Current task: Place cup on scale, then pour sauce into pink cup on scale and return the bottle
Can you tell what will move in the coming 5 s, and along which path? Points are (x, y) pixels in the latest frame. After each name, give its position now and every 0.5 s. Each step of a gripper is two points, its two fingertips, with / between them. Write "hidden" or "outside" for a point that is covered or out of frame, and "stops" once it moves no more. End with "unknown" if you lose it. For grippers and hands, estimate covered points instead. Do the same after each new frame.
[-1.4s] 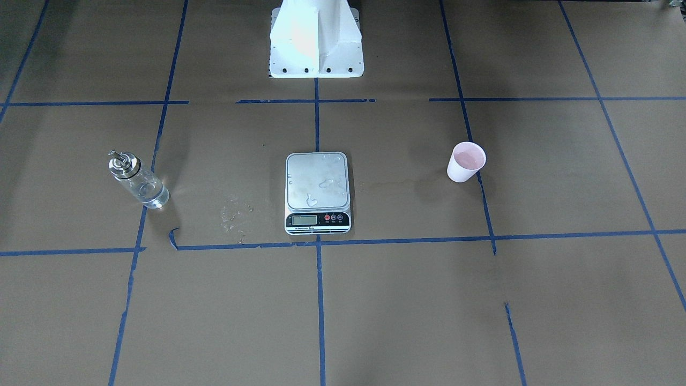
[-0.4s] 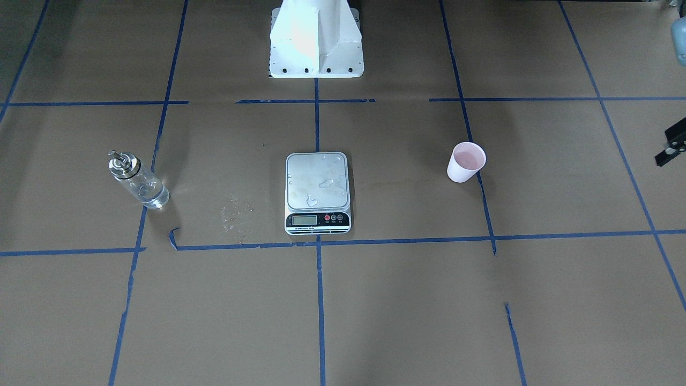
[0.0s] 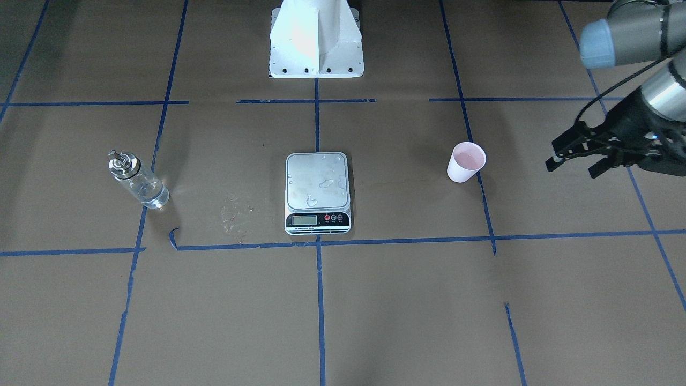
pink cup: (466, 162) (466, 162) (466, 162) (466, 162) (466, 162) (465, 160) (464, 158) (447, 157) (377, 157) (322, 158) (313, 163)
robot's left gripper: (593, 174)/(552, 167) (521, 156)/(485, 158) (503, 153)/(468, 158) (505, 157)/(471, 162) (503, 158)/(470, 162) (493, 155)/(463, 158) (475, 157)/(474, 157) (466, 153)/(465, 154) (386, 149)/(385, 149) (328, 153)/(326, 153) (322, 158)/(321, 159)

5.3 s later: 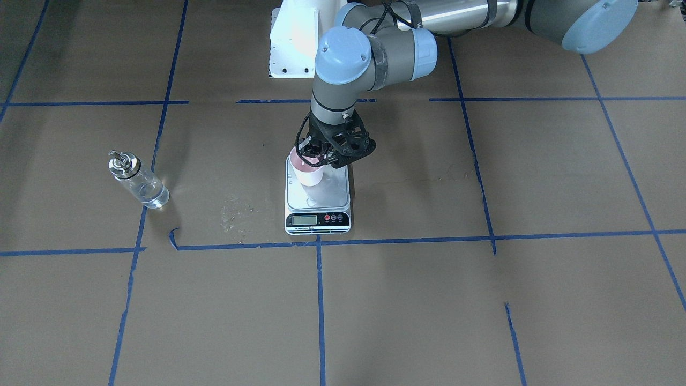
robot's left gripper: (322, 157)/(321, 158) (326, 159)/(325, 159) (328, 161)/(327, 161) (342, 155)/(316, 165) (357, 130)/(318, 140) (411, 130)/(368, 138) (519, 142)/(469, 146) (651, 154)/(592, 152) (685, 163)/(624, 160) outside/(639, 166) outside/(641, 170)
robot's right gripper: outside outside outside outside outside outside (83, 84)/(43, 83) (139, 107)/(102, 104) (154, 138)/(116, 136) (158, 159)/(120, 156) (164, 170)/(124, 166)

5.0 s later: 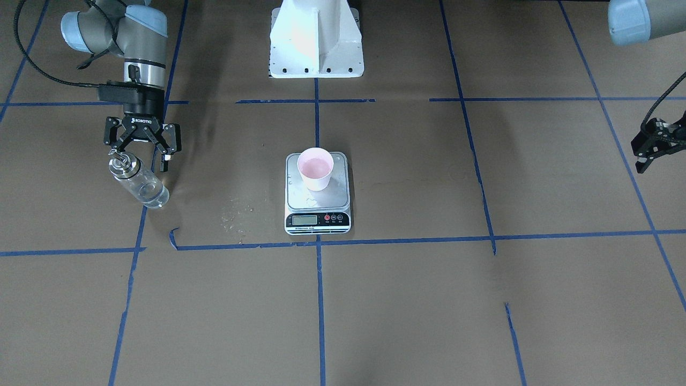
clear glass bottle with metal spout: (140, 182) (140, 183) (140, 184) (142, 184) (152, 180) (179, 169) (206, 158) (217, 162) (226, 166) (235, 170) (234, 166)
robot's left gripper: outside/(641, 170) outside/(642, 170) outside/(643, 171) outside/(643, 172) outside/(646, 171) outside/(677, 172) outside outside outside outside outside
robot's right gripper: (164, 171)/(124, 166) (164, 186)/(124, 181) (156, 195)/(115, 188) (155, 200)/(125, 196) (166, 195)/(134, 194) (202, 189)/(166, 189) (225, 175)/(193, 173) (239, 168)/(216, 159) (238, 180)/(223, 170) (246, 185)/(237, 174) (245, 181)/(246, 169)

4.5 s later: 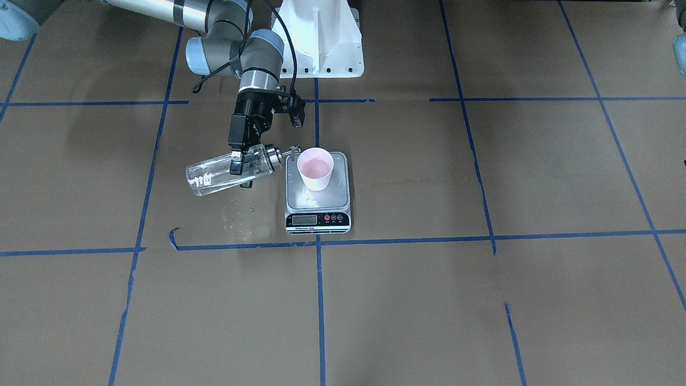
clear glass bottle with metal spout: (235, 170) (234, 166) (233, 162) (233, 158) (234, 164) (236, 170) (225, 163) (211, 152) (197, 141) (164, 154) (129, 169)
robot's right gripper: (245, 185)/(236, 174) (245, 182)/(246, 169) (238, 180)/(244, 166) (237, 177)/(245, 163) (240, 181)/(242, 168) (246, 186)/(237, 174) (256, 180)/(235, 172) (237, 160)/(205, 157) (218, 156)/(185, 156) (181, 166)/(148, 167) (143, 182)/(111, 181)

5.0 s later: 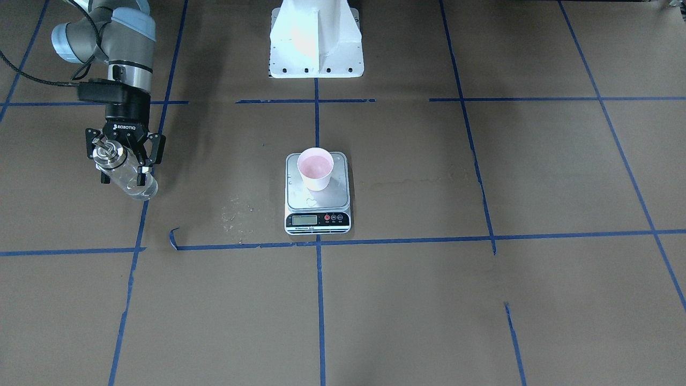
clear glass bottle with metal spout: (125, 170) (126, 176) (127, 182) (127, 188) stops
robot's right gripper: (141, 184)/(110, 182) (137, 192)/(109, 189) (139, 199)/(111, 196) (139, 202)/(111, 198) (134, 202)/(106, 198) (148, 198)/(108, 193) (151, 193)/(113, 189) (150, 175)/(111, 171) (157, 150)/(118, 143) (157, 111)/(117, 104) (114, 80)/(72, 80)

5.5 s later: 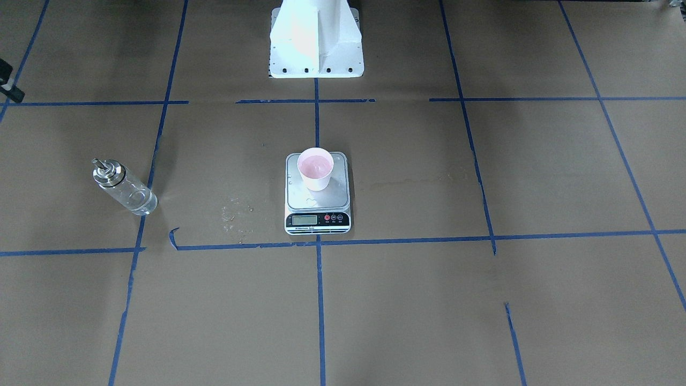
robot's right gripper: (29, 97)/outside outside outside outside outside outside outside outside stops

